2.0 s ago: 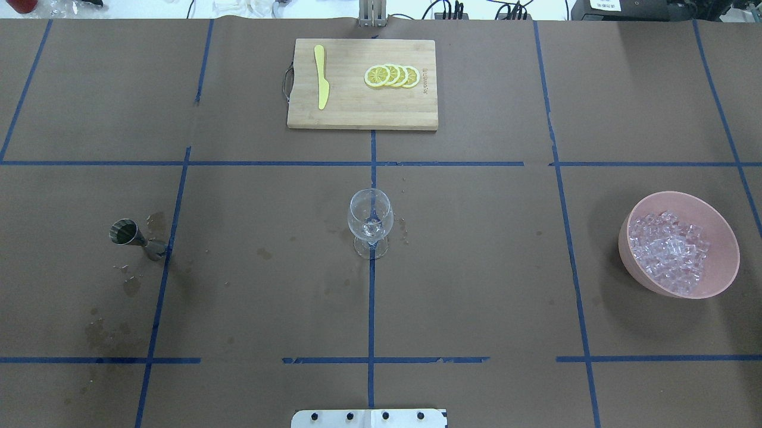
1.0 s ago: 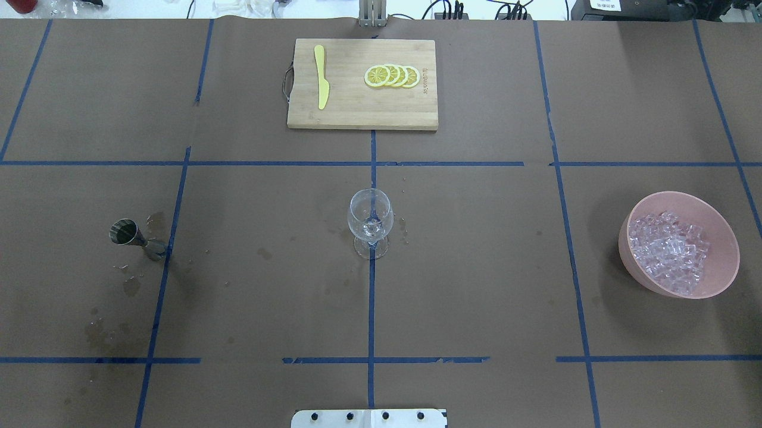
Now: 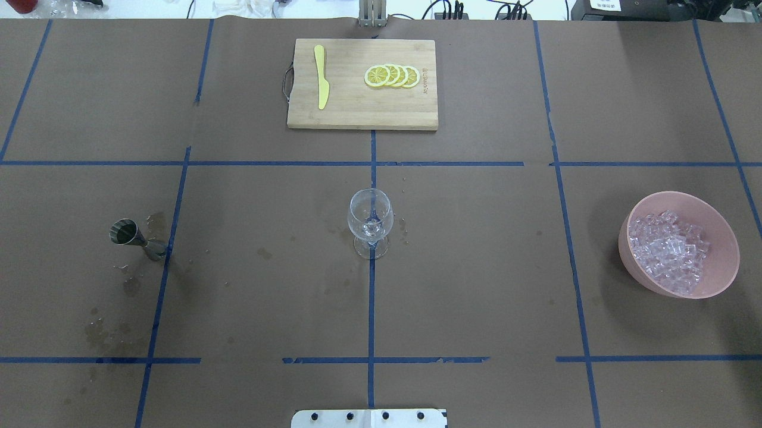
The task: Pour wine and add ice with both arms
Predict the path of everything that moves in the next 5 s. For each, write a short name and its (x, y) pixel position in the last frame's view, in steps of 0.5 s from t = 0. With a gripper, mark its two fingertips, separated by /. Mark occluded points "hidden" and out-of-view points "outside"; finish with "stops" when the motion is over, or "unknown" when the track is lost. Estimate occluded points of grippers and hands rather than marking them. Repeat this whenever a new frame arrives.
robot's left gripper: outside outside (11, 134)/(52, 156) (53, 168)/(98, 186) (85, 215)/(131, 229) (109, 233)/(154, 245) (118, 238)/(160, 248) (136, 236)/(156, 241) (137, 236)/(157, 241) (140, 236)/(154, 240) (141, 233)/(151, 236)

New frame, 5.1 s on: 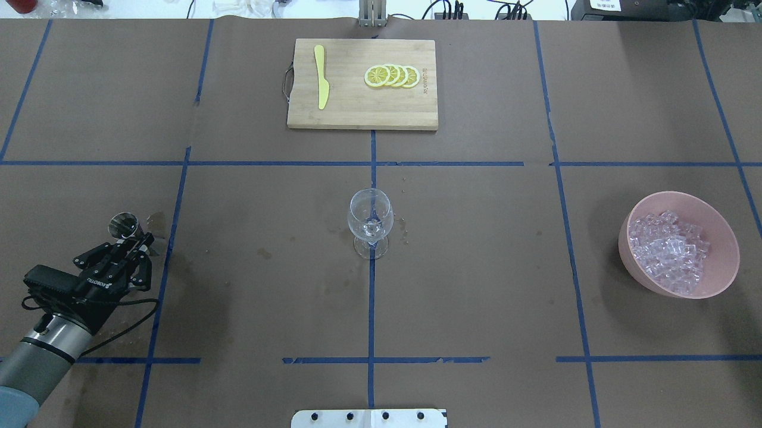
steel jigger: (137, 234) (153, 219) (207, 189) (268, 169) (300, 165) (318, 168) (321, 179) (323, 187) (323, 184) (320, 180) (316, 175)
robot's left gripper: (142, 232)/(151, 235) (155, 216)/(165, 220) (209, 184)/(219, 190) (270, 166)/(280, 172) (301, 161)/(312, 167) (312, 163)/(321, 171) (316, 172)/(324, 181) (317, 177)/(323, 185) (316, 173)/(319, 182) (323, 167)/(323, 175) (325, 161)/(324, 169)

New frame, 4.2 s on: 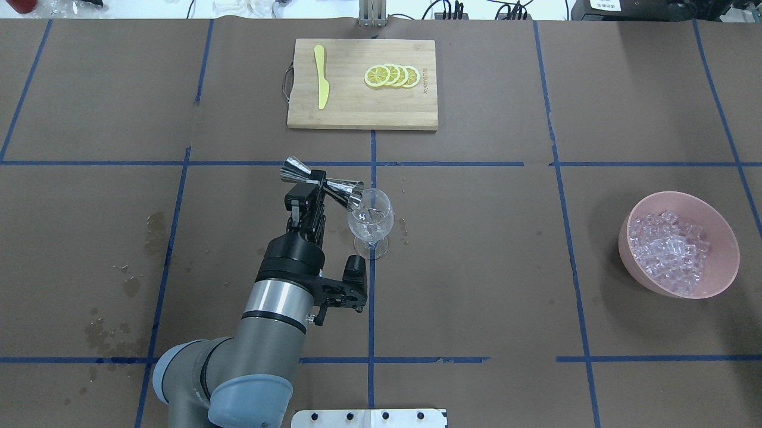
steel jigger: (323, 183) (318, 178) (313, 172) (309, 167) (287, 174) (264, 182) (233, 187) (178, 198) (144, 213) (136, 222) (133, 228)
robot's left gripper: (319, 170)/(321, 179) (325, 164)/(324, 172) (322, 156)/(323, 164) (299, 152)/(306, 161) (287, 158)/(295, 167) (270, 166)/(281, 175) (228, 181)/(239, 187) (170, 201)/(181, 203) (144, 219)/(154, 220) (138, 224)/(148, 226) (136, 224)/(147, 225)

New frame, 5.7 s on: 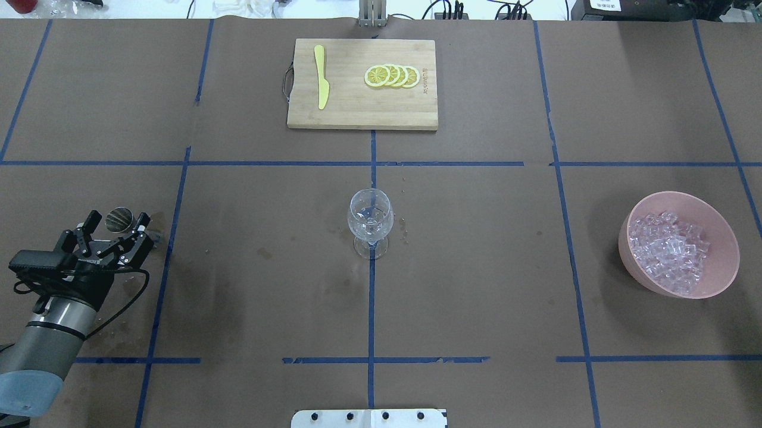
robot's left gripper: (100, 213)/(145, 215) (75, 194)/(123, 198) (59, 158)/(107, 173) outside/(48, 136) outside outside outside outside outside stops
robot's right gripper: outside outside outside outside outside outside outside (713, 192)/(761, 191) (668, 219)/(711, 217) (659, 234)/(695, 231) (657, 244)/(684, 241)

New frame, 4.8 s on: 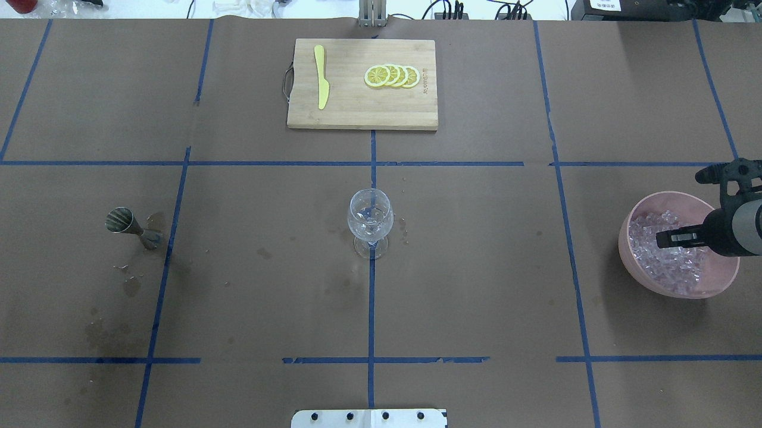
clear ice cube: (673, 247) (673, 247) (668, 244) (624, 217) (539, 188) (442, 197) (379, 203) hidden hidden (371, 218) (371, 218)
robot's right gripper: (657, 241)/(686, 238) (658, 245)/(682, 242) (663, 240)/(674, 238) (621, 211)/(633, 209) (522, 177)/(536, 176) (420, 187)/(433, 185) (377, 202)/(391, 202) (362, 203)/(379, 203) (348, 204)/(402, 205) (418, 180)/(474, 178) (580, 129)/(633, 115)

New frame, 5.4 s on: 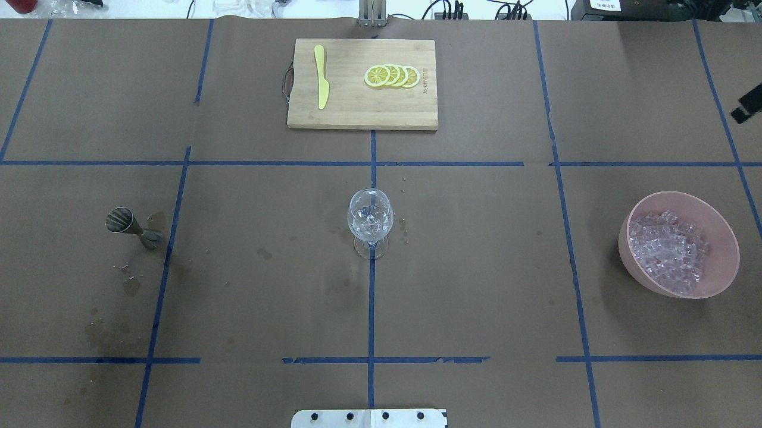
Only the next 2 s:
robot's right gripper: (733, 117)/outside outside outside outside outside

